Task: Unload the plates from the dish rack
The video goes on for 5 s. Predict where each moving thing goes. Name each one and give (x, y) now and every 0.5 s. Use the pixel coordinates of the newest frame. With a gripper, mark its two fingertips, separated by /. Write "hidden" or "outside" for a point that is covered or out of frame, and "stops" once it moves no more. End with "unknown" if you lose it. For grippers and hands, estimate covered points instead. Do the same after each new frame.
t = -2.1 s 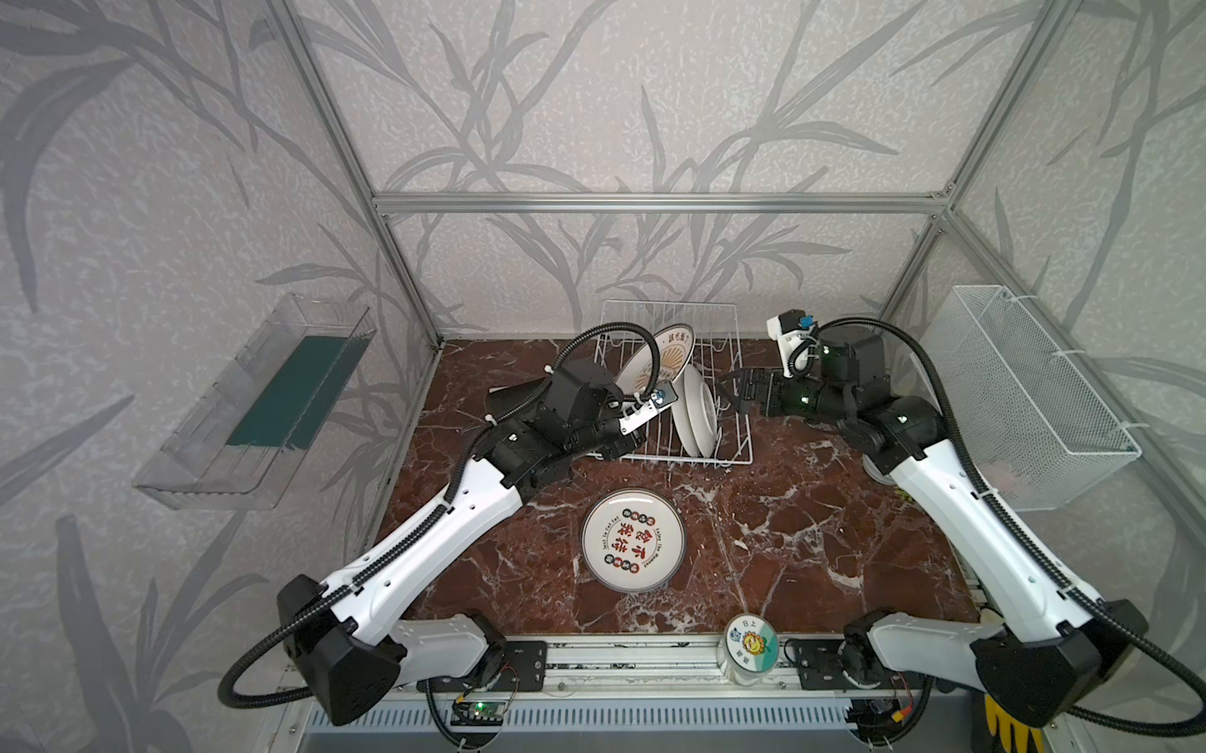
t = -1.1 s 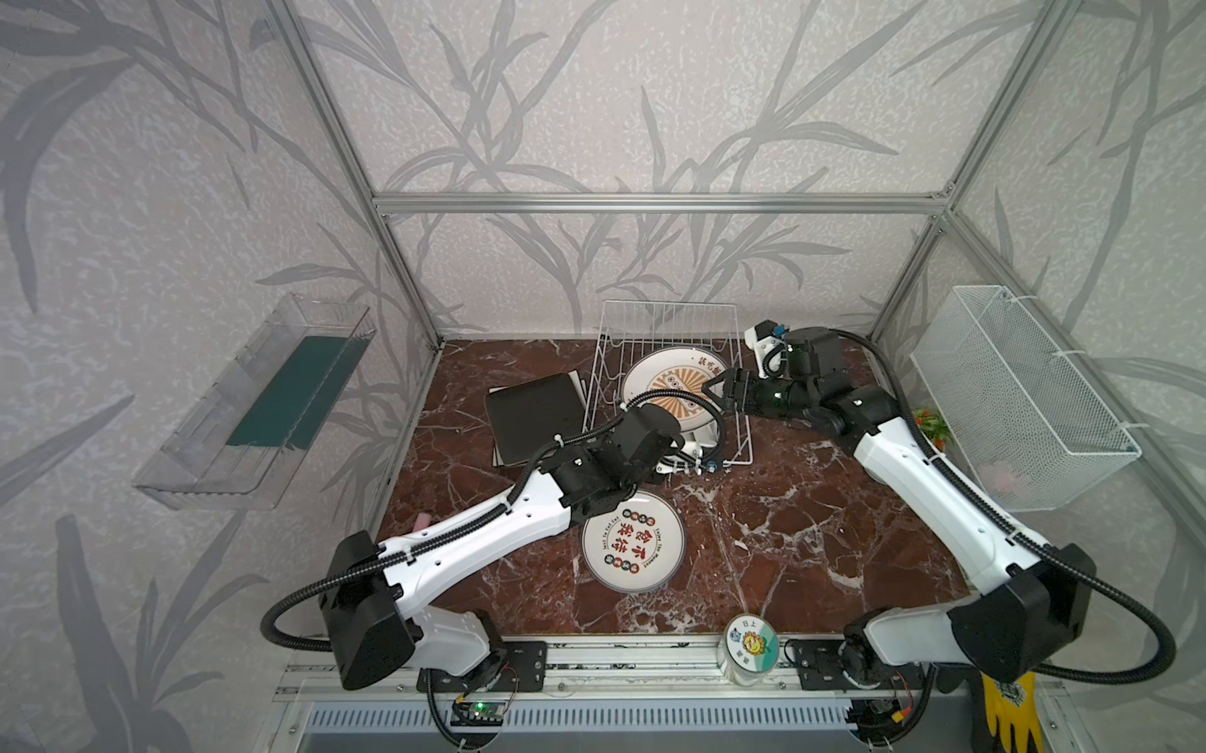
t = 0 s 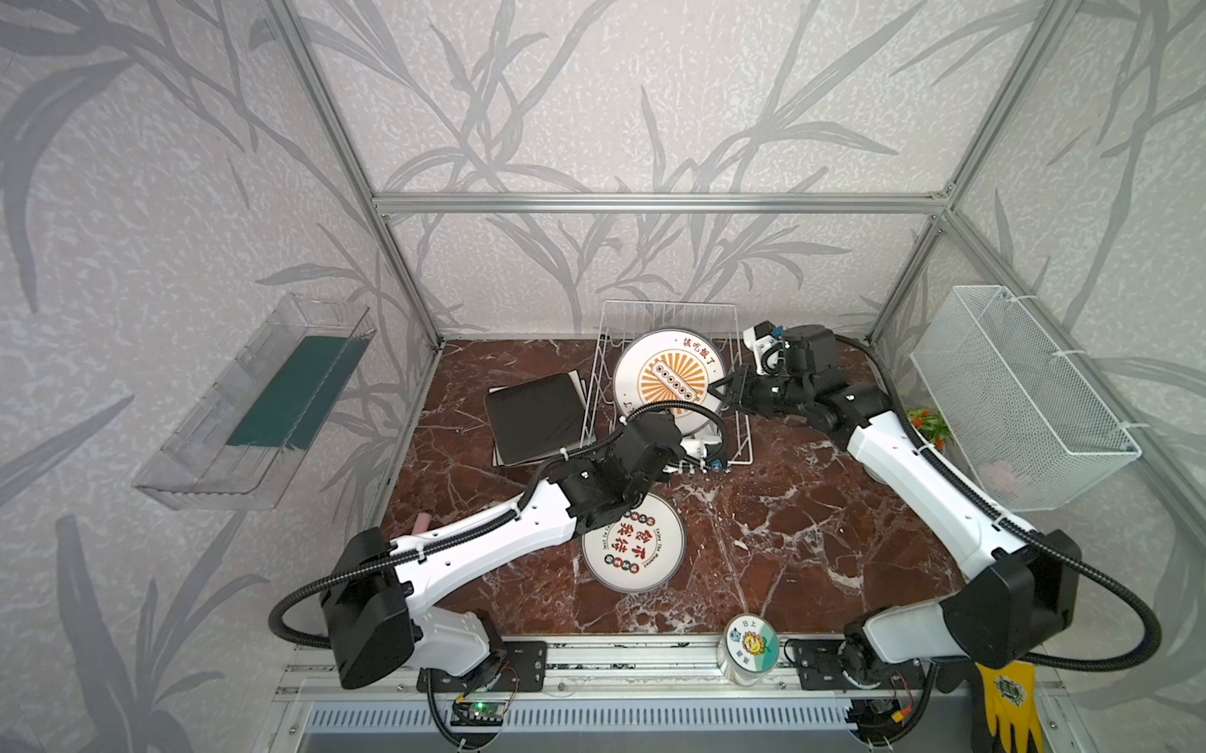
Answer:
white plate with orange sunburst: (669, 380) (676, 383) (683, 386) (689, 389) (687, 392) (679, 390) (674, 394) (673, 400) (654, 447) (631, 501) (624, 520)
robot's left gripper: (664, 407)/(665, 435) (649, 388)/(667, 432) (603, 358)/(644, 385) (633, 385)/(667, 402) (626, 387)/(660, 400) (637, 392)/(658, 399) (650, 404)/(652, 404) (650, 408)/(652, 408) (628, 440)/(631, 440) (607, 515)/(610, 514) (598, 539)/(601, 537)
robot's right gripper: (709, 388)/(711, 389) (733, 382)/(735, 383) (729, 392)/(732, 393) (728, 395)/(731, 396) (725, 395)/(727, 396) (719, 394)/(720, 394) (713, 395)/(714, 395) (708, 398)/(722, 397) (714, 399)/(746, 393) (719, 402)/(752, 395) (720, 409)/(755, 397)

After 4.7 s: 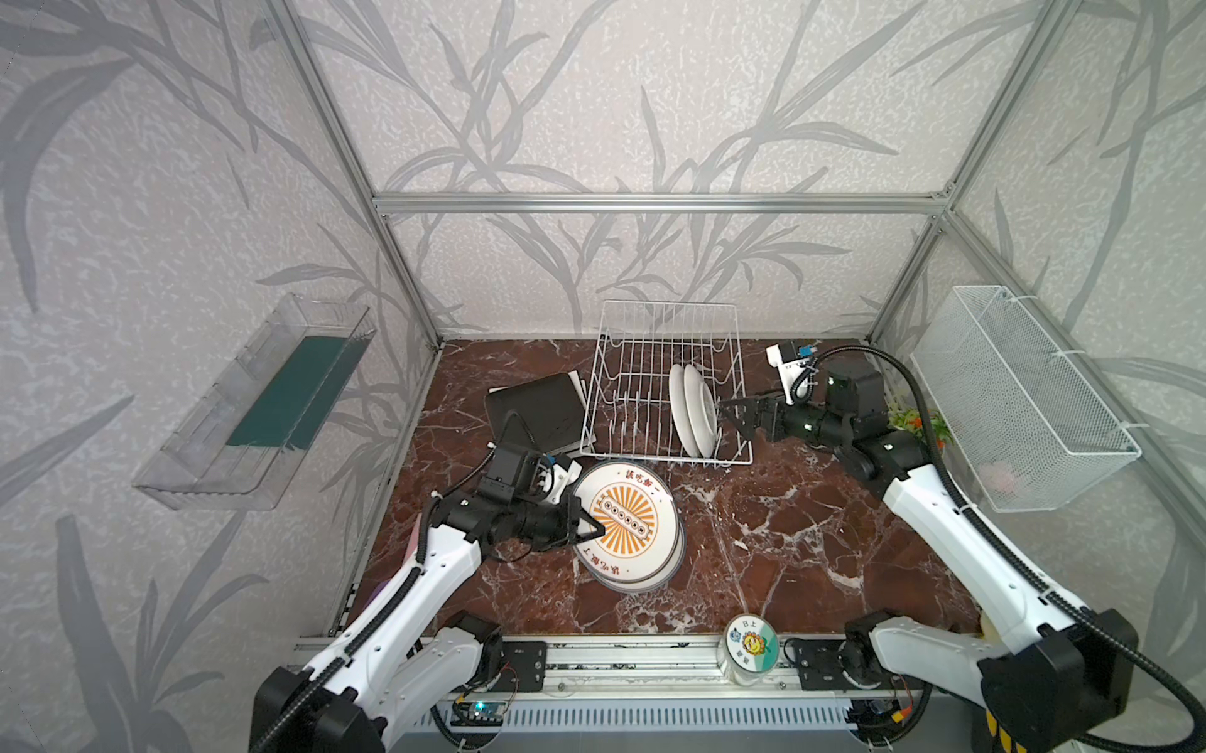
white plate with orange sunburst: (624, 518) (624, 521) (624, 521) (624, 527) (622, 532) (621, 537) stops
robot's left gripper: (600, 533)/(603, 531) (601, 536)/(603, 535) (605, 533)/(607, 531) (603, 539)/(608, 536) (597, 548)/(610, 540) (588, 556)/(613, 540) (579, 557)/(616, 536) (578, 555)/(618, 536) (571, 554)/(616, 538) (559, 543)/(607, 534) (573, 469)/(621, 464)
robot's right gripper: (720, 405)/(754, 396) (721, 410)/(756, 398) (721, 413)/(757, 400) (720, 421)/(756, 407) (719, 424)/(755, 409) (714, 437)/(748, 417) (706, 475)/(731, 438) (707, 483)/(730, 442) (708, 482)/(731, 441) (709, 480)/(733, 440) (722, 462)/(755, 425)

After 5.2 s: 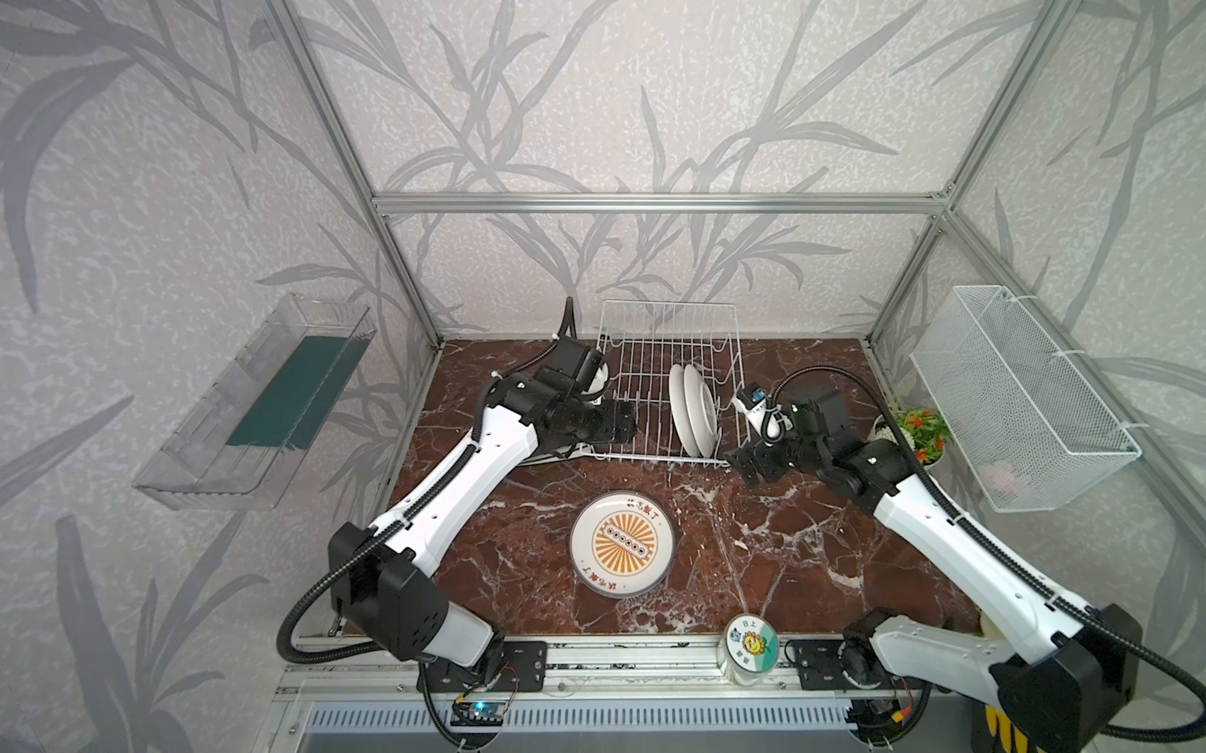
white plate with orange sunburst: (684, 410) (684, 410) (684, 410) (686, 410) (690, 409) (696, 407) (698, 400) (699, 392) (689, 379) (673, 361) (661, 353)
robot's left gripper: (593, 433)/(635, 431) (649, 408)/(671, 407) (670, 405)/(684, 403) (686, 414)/(691, 413) (696, 413)/(698, 412) (701, 407)/(703, 407) (706, 403)/(708, 403) (705, 392)/(707, 392) (698, 381)/(699, 381) (680, 371)/(682, 370) (657, 359)/(659, 360)
robot's right gripper: (725, 456)/(763, 424) (737, 445)/(780, 420) (741, 445)/(783, 420) (747, 445)/(790, 420) (747, 442)/(791, 418) (750, 441)/(794, 417) (750, 441)/(794, 416) (749, 439)/(794, 416) (749, 431)/(795, 414) (748, 427)/(795, 415) (741, 405)/(784, 401)

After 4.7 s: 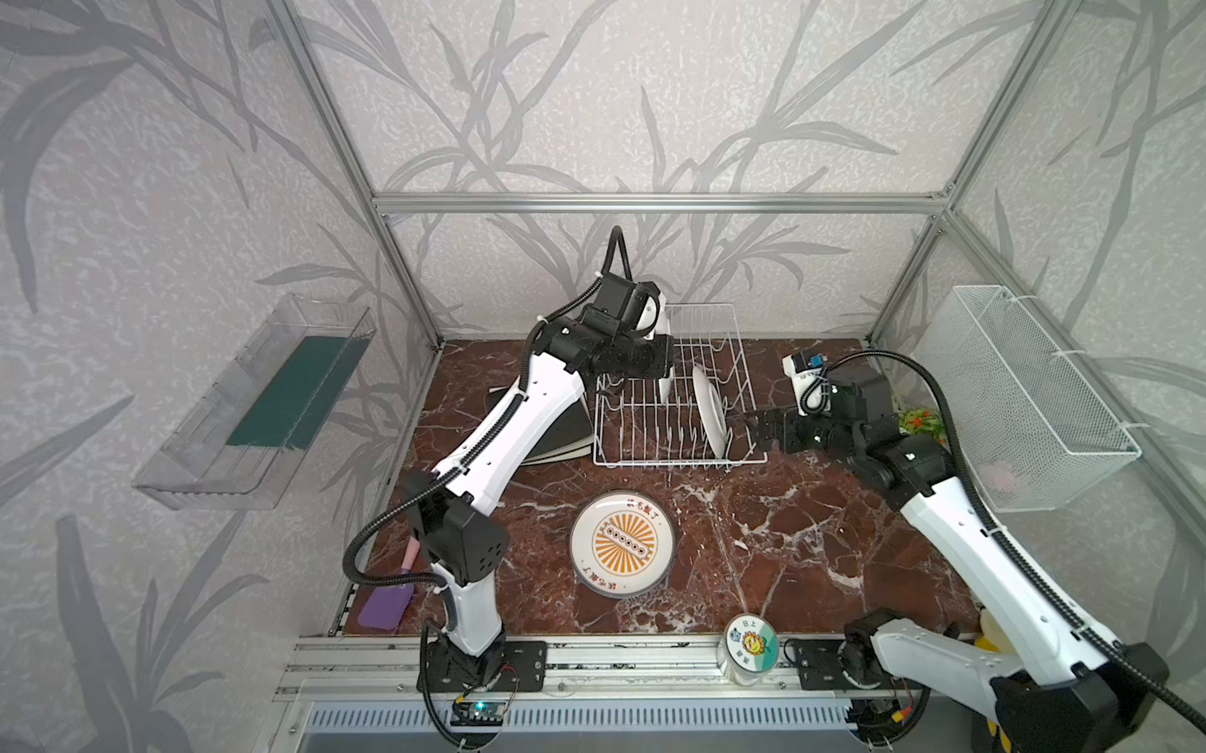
white plate with orange sunburst: (663, 350) (659, 355) (662, 375) (668, 388) (672, 392) (676, 393) (681, 393) (692, 393) (675, 473) (648, 523) (631, 532)
robot's left gripper: (670, 362)/(673, 362) (649, 373)/(651, 374) (643, 413)/(644, 415) (650, 420)/(651, 422) (651, 426)/(651, 428) (654, 427)/(654, 429) (648, 395)/(657, 438) (588, 398)/(628, 444) (554, 437)/(597, 480) (555, 463)/(595, 506) (553, 465)/(594, 504)
robot's right gripper: (745, 417)/(791, 407) (734, 399)/(775, 398) (731, 381)/(767, 384) (718, 378)/(742, 388) (708, 386)/(722, 394) (706, 395)/(709, 398) (712, 395)/(714, 397) (730, 392)/(732, 394) (712, 462)/(714, 464) (684, 514)/(686, 515) (663, 521)/(666, 522)

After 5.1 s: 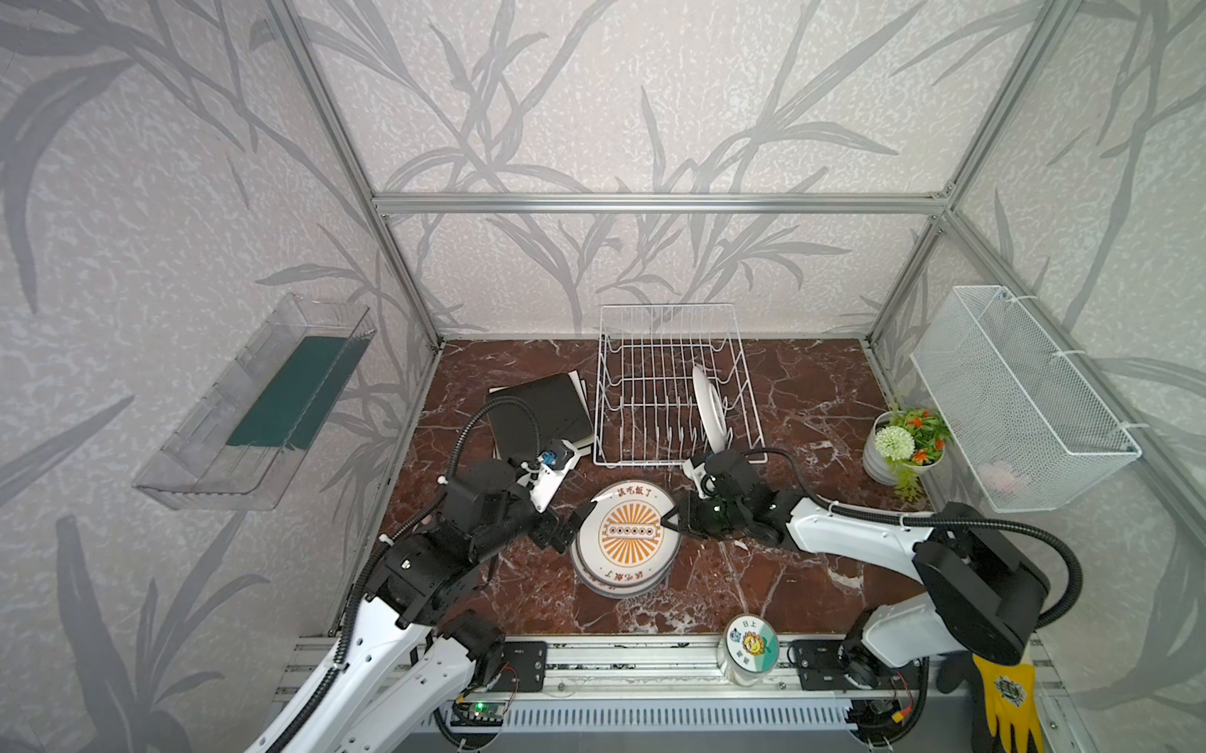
robot's left gripper: (554, 465)/(594, 503) (561, 461)/(601, 499) (569, 458)/(607, 495) (575, 456)/(612, 493) (583, 440)/(622, 475) (598, 392)/(640, 417) (635, 382)/(675, 386) (670, 401)/(702, 396) (689, 407)/(710, 405) (698, 407)/(709, 405) (706, 403)/(709, 402)
robot's right gripper: (661, 522)/(664, 523) (653, 527)/(664, 531) (650, 522)/(671, 529) (648, 526)/(676, 533) (653, 523)/(688, 526) (701, 477)/(746, 468) (754, 443)/(805, 440) (770, 443)/(822, 444) stops

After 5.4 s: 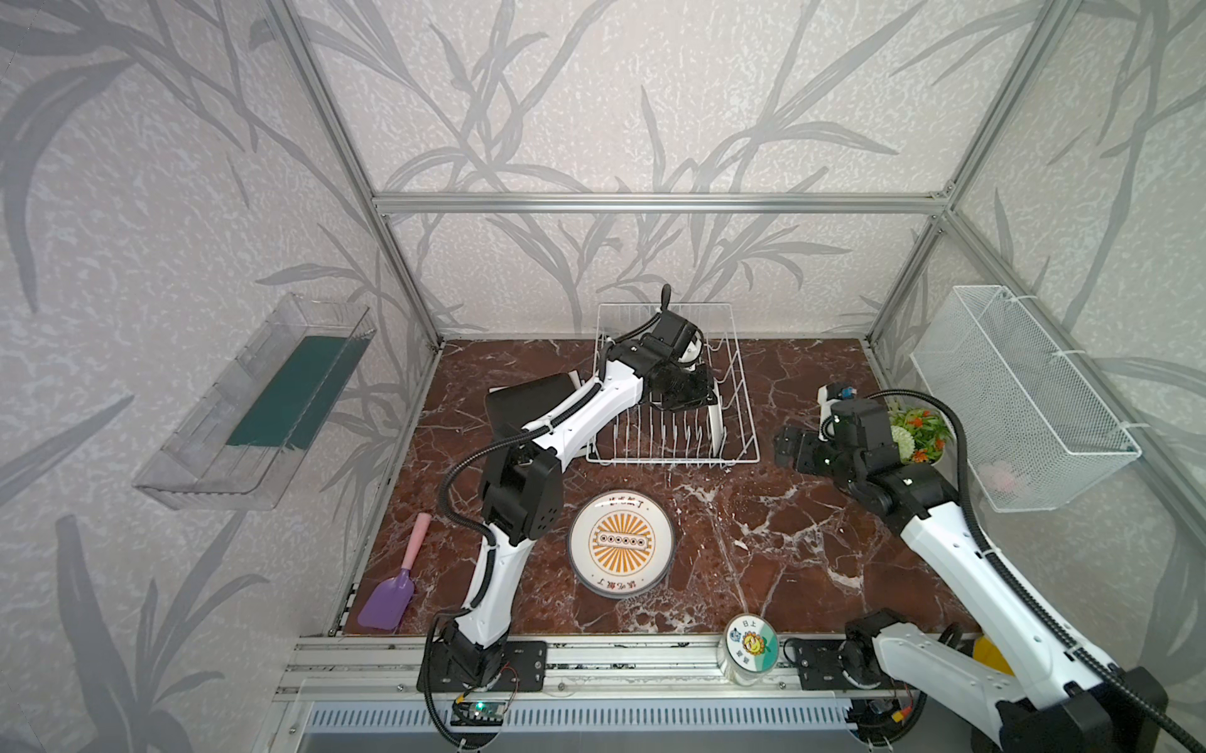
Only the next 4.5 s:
white plate with orange sunburst: (714, 407) (721, 405) (724, 405) (725, 406) (728, 402) (719, 383) (689, 358) (663, 367) (661, 382) (671, 394)
robot's left gripper: (713, 400)/(715, 400) (724, 400)/(725, 399) (733, 398)/(734, 398) (731, 403)/(733, 403) (732, 396)/(733, 395) (724, 377)/(726, 376) (693, 365)/(694, 365) (660, 406)/(662, 407) (649, 424)/(650, 426) (655, 432)/(655, 434)
robot's right gripper: (776, 436)/(826, 445) (777, 436)/(827, 444) (777, 436)/(826, 445) (776, 437)/(826, 446) (776, 437)/(826, 446) (777, 431)/(827, 440) (777, 422)/(826, 431) (752, 401)/(794, 411) (739, 386)/(770, 401) (714, 393)/(742, 408)

